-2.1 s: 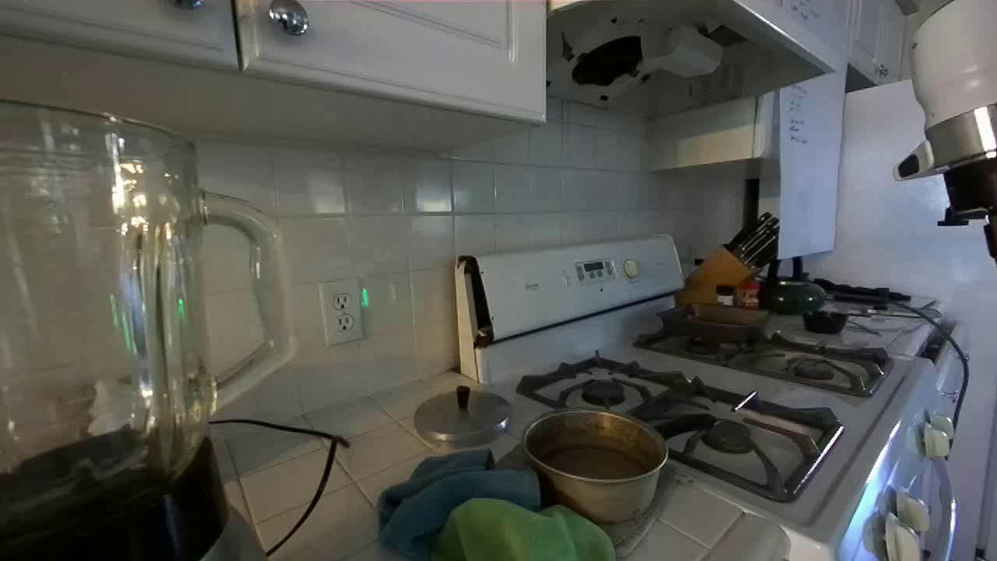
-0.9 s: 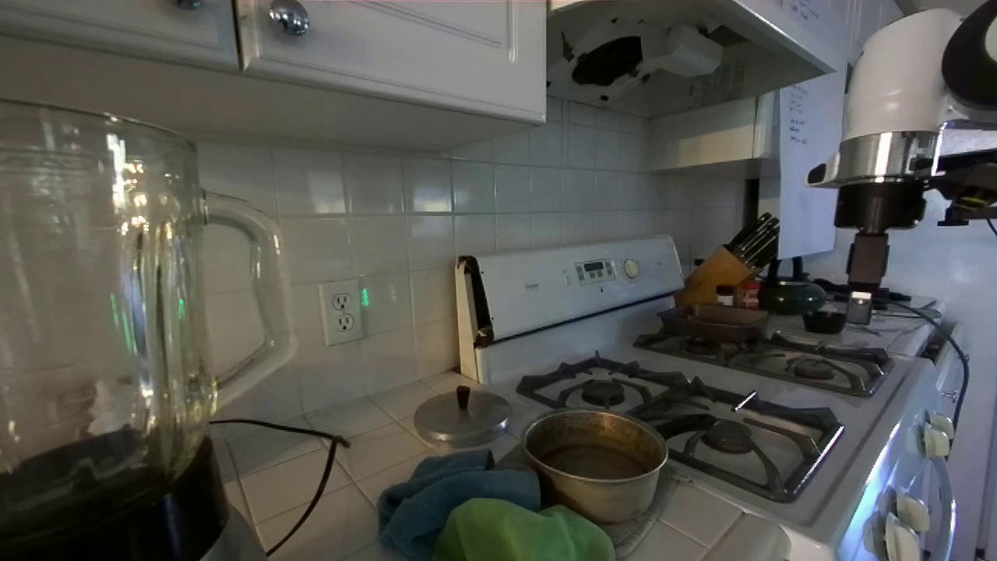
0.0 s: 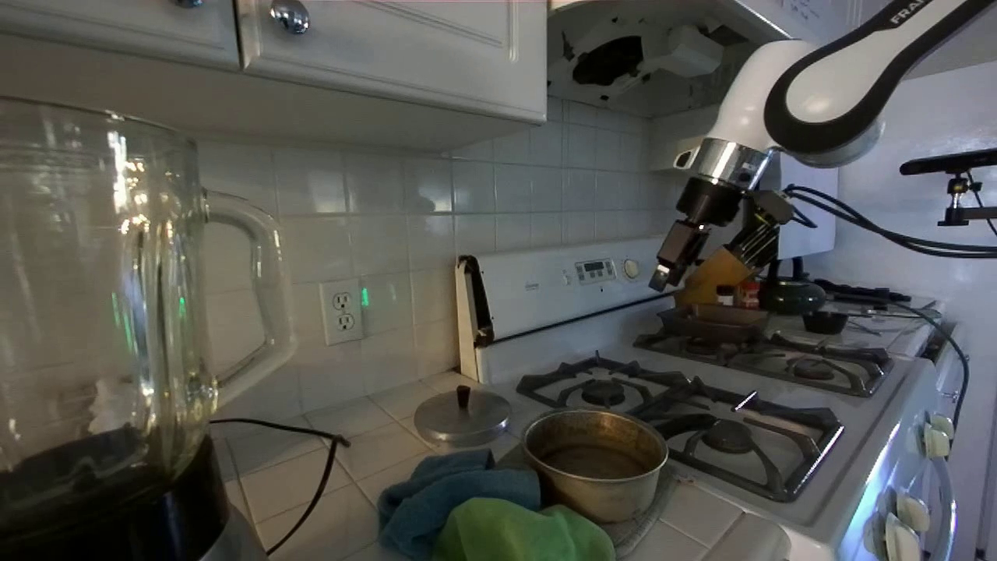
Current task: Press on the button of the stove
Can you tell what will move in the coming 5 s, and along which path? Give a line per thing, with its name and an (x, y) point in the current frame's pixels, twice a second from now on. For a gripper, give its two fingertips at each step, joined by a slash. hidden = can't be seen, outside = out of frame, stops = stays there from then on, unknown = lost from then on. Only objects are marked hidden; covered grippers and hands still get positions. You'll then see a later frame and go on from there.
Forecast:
gripper: (671, 286)/(657, 291) (626, 278)/(608, 282) (620, 276)/(602, 280) (603, 273)/(583, 277) (590, 273)/(578, 277) (578, 273)/(578, 273) (573, 270)/(572, 270) (573, 272)/(573, 272) (573, 276)/(573, 276) stops

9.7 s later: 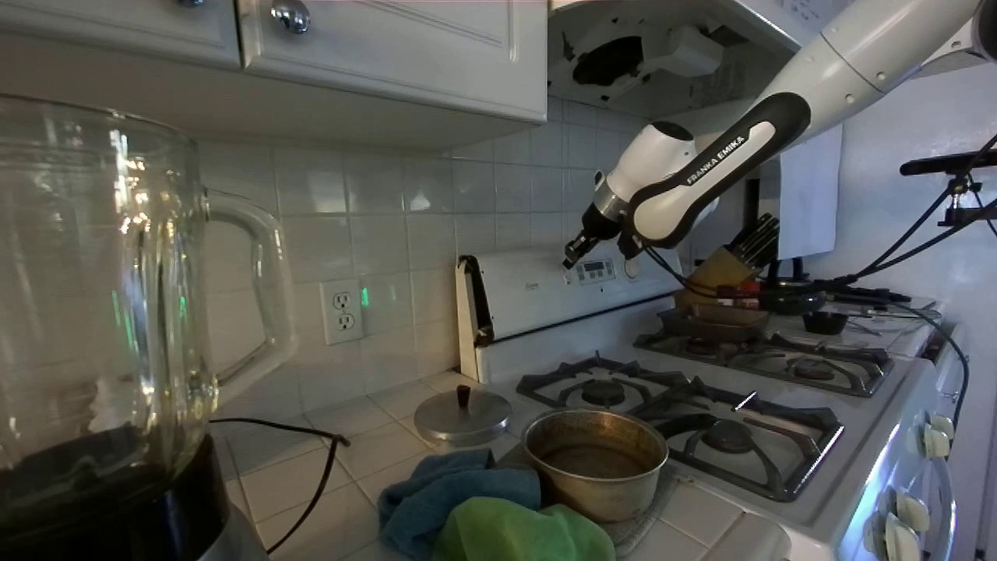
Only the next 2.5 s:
gripper: (567, 268)/(567, 268) (579, 266)/(579, 266) (595, 267)/(595, 268) (622, 274)/(621, 274) (652, 285)/(645, 292) (678, 283)/(661, 295)

